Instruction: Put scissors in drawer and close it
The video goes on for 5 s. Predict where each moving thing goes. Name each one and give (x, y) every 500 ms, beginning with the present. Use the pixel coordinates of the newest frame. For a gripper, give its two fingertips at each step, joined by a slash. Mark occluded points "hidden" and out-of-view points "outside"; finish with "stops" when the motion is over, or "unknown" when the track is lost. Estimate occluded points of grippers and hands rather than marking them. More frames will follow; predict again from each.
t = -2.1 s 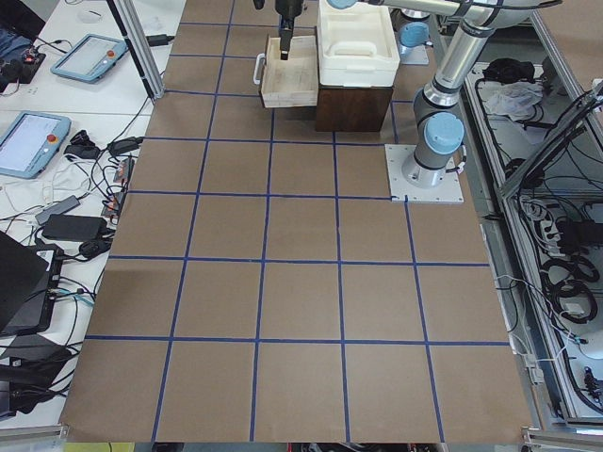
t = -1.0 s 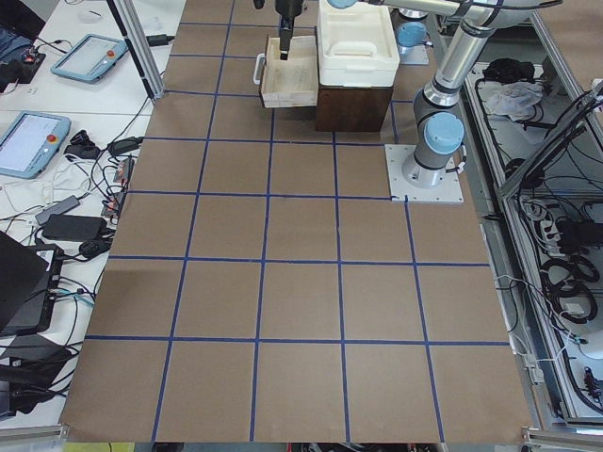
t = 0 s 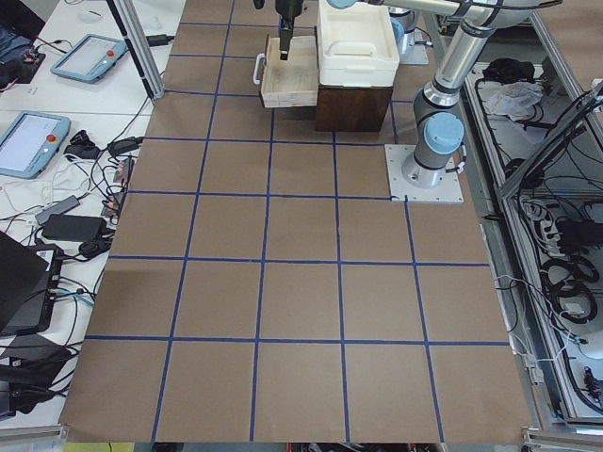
robot's right gripper: outside outside (301, 4)/(284, 3) (305, 10)/(289, 9) (306, 12)/(290, 11) (301, 12)/(295, 12) (296, 3)/(290, 2) outside outside (288, 17)/(280, 16) (291, 46)/(283, 44)

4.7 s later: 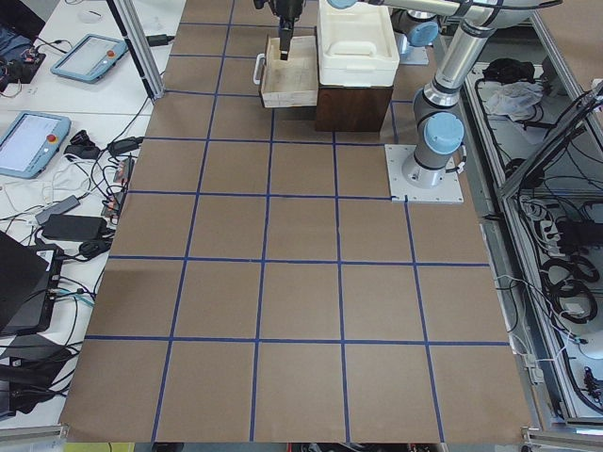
robot's left gripper: (284, 61)/(286, 42) (284, 61)/(287, 42) (284, 61)/(287, 42) (284, 61)/(287, 42) (284, 61)/(286, 42) (284, 61)/(287, 42) (284, 61)/(286, 42) (277, 60)/(277, 41) (255, 57)/(255, 37) (235, 61)/(236, 42) (227, 68)/(229, 52)
robot's right gripper: (291, 27)/(283, 27) (293, 58)/(285, 57) (299, 66)/(291, 65) (304, 69)/(296, 69) (304, 71)/(296, 71) (306, 69)/(292, 68) (297, 46)/(283, 45) (294, 11)/(280, 7) outside outside outside

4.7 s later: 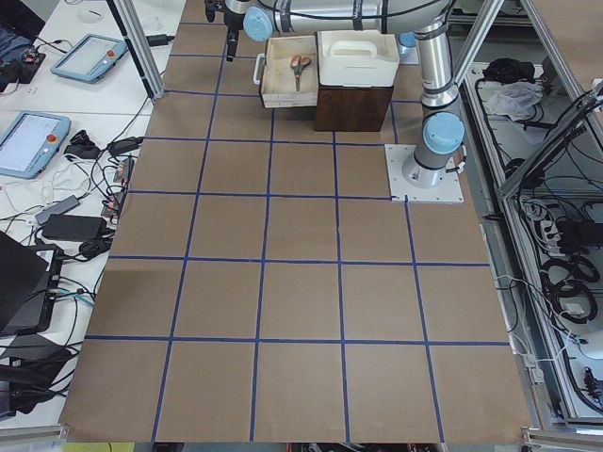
orange-handled scissors: (300, 71) (300, 71) (300, 71) (300, 71) (300, 71) (301, 71) (301, 71) (306, 71) (313, 70) hidden hidden
wooden drawer with white handle: (289, 72) (289, 72) (289, 72) (289, 72) (290, 72) (291, 72) (292, 72) (298, 72) (308, 72) (317, 72) (327, 72)
robot's left gripper: (230, 62)/(231, 43) (227, 73)/(228, 57) (232, 84)/(233, 69) (243, 91)/(244, 77) (251, 94)/(251, 81) (256, 94)/(256, 80) (258, 91)/(258, 78) (261, 86)/(262, 72) (268, 81)/(269, 68) (279, 75)/(280, 61) (288, 68)/(289, 55)

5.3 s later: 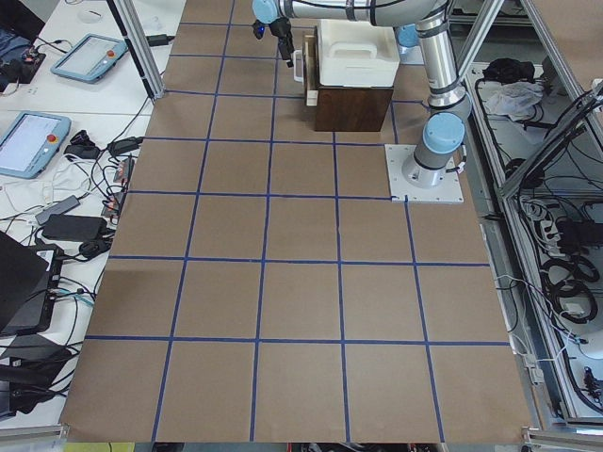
robot's left gripper: (292, 68)/(293, 55) (299, 66)/(300, 53) (304, 65)/(304, 53) (309, 64)/(309, 52) (313, 60)/(312, 48) (305, 52)/(303, 38) (293, 35)/(291, 19) (278, 40)/(275, 22) (281, 42)/(278, 23) (278, 48)/(277, 28) (270, 53)/(270, 33)

